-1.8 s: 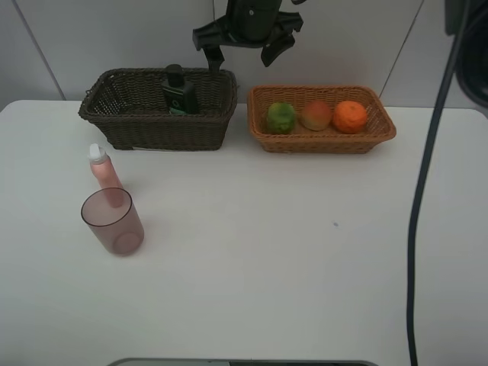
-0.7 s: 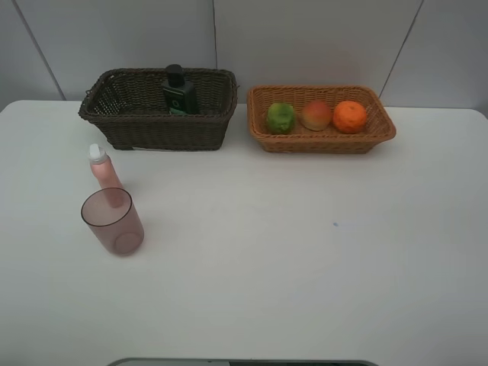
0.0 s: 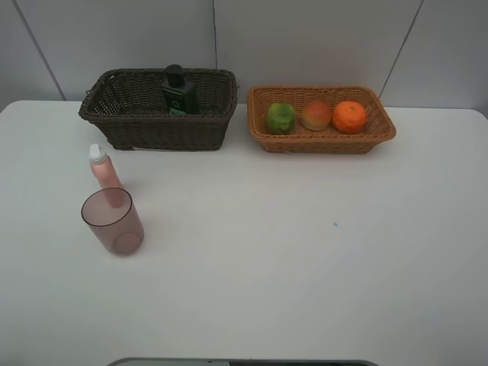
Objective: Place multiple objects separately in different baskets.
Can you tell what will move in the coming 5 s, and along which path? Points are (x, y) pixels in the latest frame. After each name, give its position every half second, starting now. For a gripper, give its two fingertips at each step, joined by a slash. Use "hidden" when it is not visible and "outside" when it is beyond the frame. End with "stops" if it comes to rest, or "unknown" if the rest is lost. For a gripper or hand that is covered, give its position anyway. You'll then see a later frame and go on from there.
left gripper: outside outside outside outside outside outside outside (4, 205)/(67, 213) (26, 205)/(85, 213) (47, 204)/(104, 213) (61, 212)/(110, 217)

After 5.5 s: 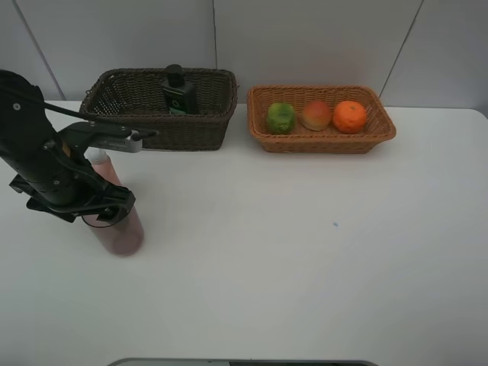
translucent pink cup: (113, 221) (111, 222) (110, 222) (108, 191) (105, 139) (103, 87) (119, 74) (136, 75) (134, 91) (135, 97) (135, 98)
left gripper: (72, 222)/(112, 224) (83, 224)/(110, 226) (94, 227)/(107, 229) (96, 196)/(104, 197) (92, 143)/(101, 142) (88, 90)/(97, 87) (104, 75)/(113, 73) (121, 75)/(129, 74) (117, 90)/(127, 89) (117, 96)/(136, 95) (87, 109)/(121, 107)

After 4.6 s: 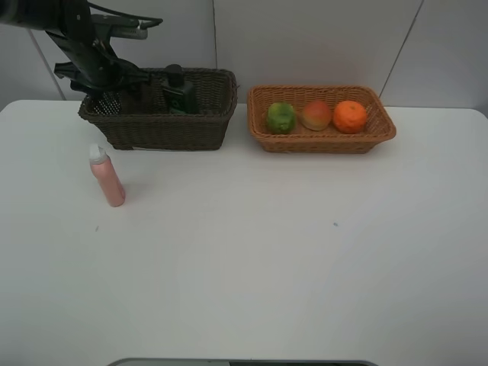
pink bottle with white cap: (108, 176) (108, 176) (108, 176) (108, 176) (108, 176) (108, 176) (108, 176) (108, 175) (105, 170) (101, 164) (95, 130)
left gripper: (117, 97)/(137, 97) (80, 112)/(117, 110) (44, 127)/(97, 123) (46, 138)/(104, 134) (75, 166)/(130, 162) (85, 191)/(136, 185) (92, 187)/(139, 180) (95, 187)/(130, 181) (98, 184)/(125, 179) (96, 179)/(121, 174) (92, 142)/(119, 138)

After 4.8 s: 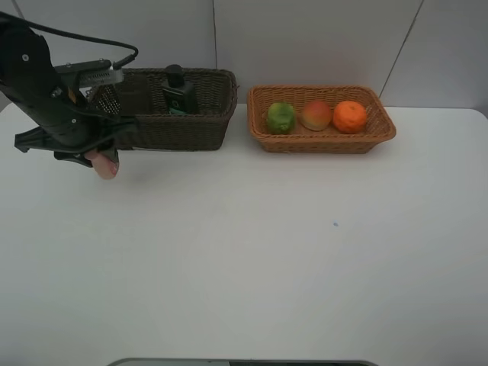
pink bottle with white cap: (94, 153) (97, 104) (100, 55) (121, 89) (132, 91) (144, 97) (156, 102) stops
left gripper: (91, 167)/(117, 162) (93, 115)/(120, 112) (95, 63)/(123, 62) (115, 94)/(141, 97) (126, 96)/(151, 100) (128, 101)/(159, 104) (115, 94)/(160, 96) (103, 82)/(149, 85) outside outside outside

